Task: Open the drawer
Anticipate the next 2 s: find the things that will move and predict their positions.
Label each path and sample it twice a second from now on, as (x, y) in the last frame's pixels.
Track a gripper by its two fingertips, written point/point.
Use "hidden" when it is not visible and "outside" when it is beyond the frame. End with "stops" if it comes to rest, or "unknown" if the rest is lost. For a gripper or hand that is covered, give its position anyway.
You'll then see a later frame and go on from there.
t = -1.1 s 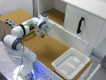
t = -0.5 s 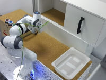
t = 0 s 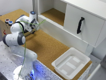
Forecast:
gripper: (35, 30)/(31, 26) (34, 29)/(29, 26) (33, 30)/(29, 26) (33, 32)/(29, 28) (33, 32)/(29, 27)

